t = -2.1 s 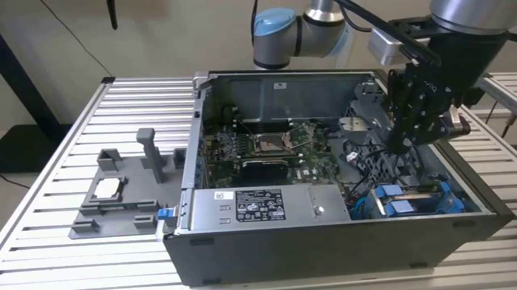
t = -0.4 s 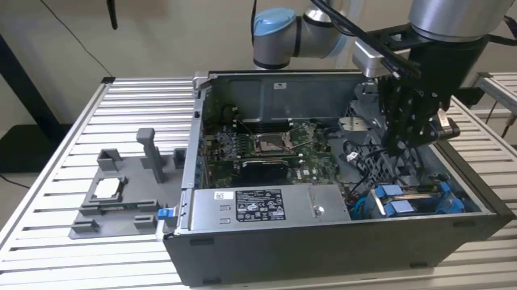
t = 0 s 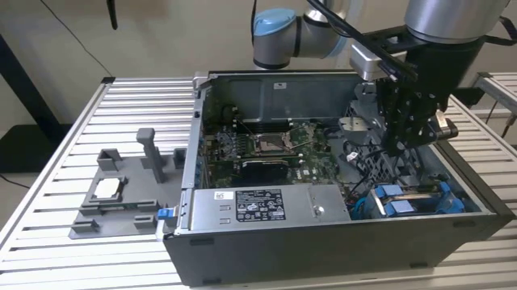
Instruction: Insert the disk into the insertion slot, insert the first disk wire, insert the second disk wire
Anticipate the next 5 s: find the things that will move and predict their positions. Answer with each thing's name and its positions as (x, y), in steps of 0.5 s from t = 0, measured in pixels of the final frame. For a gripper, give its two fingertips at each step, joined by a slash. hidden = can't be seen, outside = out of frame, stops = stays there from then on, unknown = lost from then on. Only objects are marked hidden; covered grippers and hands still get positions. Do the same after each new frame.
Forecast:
gripper: (388, 146)/(394, 154) (390, 150)/(393, 154) (391, 151)/(393, 154) (396, 152)/(399, 155) (401, 153)/(404, 157) (404, 156)/(407, 159) (406, 159)/(409, 162) (410, 160)/(412, 163) stops

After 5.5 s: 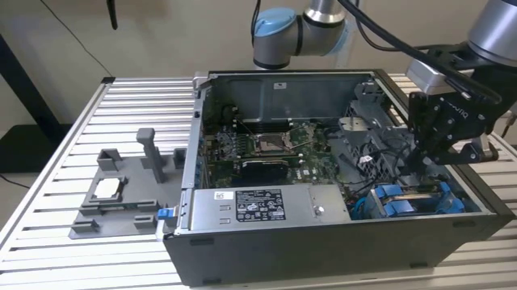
gripper: (412, 165)/(415, 169) (416, 168)/(418, 171) (416, 171)/(418, 174) (415, 173)/(417, 176) (415, 175)/(417, 178) (415, 175)/(417, 179) (415, 176)/(418, 179) (417, 176)/(419, 180) (416, 178)/(418, 181) stops

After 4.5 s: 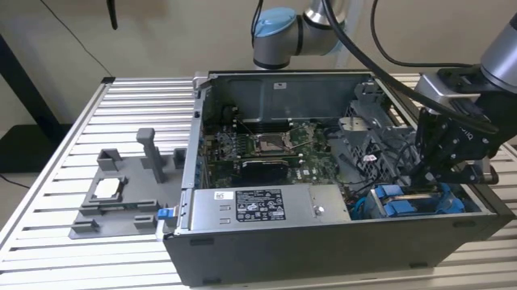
gripper: (416, 179)/(417, 183) (415, 180)/(417, 184) (415, 182)/(417, 185) (414, 183)/(416, 186) (413, 179)/(417, 187) (415, 172)/(419, 181) (417, 171)/(421, 179) (419, 169)/(423, 177) (419, 168)/(423, 177) (419, 168)/(423, 177) (423, 162)/(427, 171)

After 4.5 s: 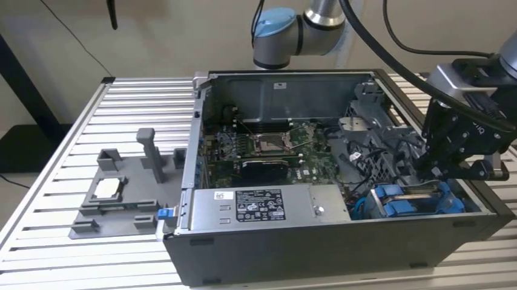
gripper: (419, 168)/(423, 177) (423, 162)/(427, 171) (430, 151)/(435, 160) (437, 140)/(442, 149) (441, 134)/(446, 142) (443, 133)/(448, 142) (441, 138)/(447, 146) (440, 144)/(445, 152) (438, 149)/(443, 158) (437, 153)/(443, 162) (442, 154)/(448, 163)

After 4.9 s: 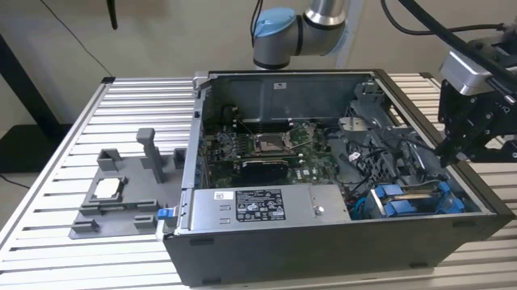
gripper: (441, 154)/(447, 162) (443, 155)/(450, 164) (446, 155)/(452, 163) (447, 154)/(454, 163) (443, 154)/(454, 167) (447, 149)/(458, 162) (442, 149)/(453, 162) (437, 153)/(448, 166) (439, 156)/(445, 163) (440, 159)/(444, 165) (438, 164)/(442, 170)

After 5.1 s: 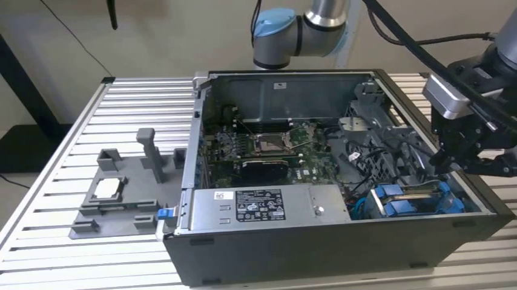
gripper: (437, 165)/(442, 170) (437, 168)/(441, 174) (433, 170)/(437, 176) (431, 171)/(434, 177) (428, 172)/(431, 178) (427, 172)/(430, 178) (429, 171)/(432, 176) (424, 172)/(427, 177) (422, 175)/(425, 181) (422, 179)/(424, 185) (422, 181)/(425, 186)

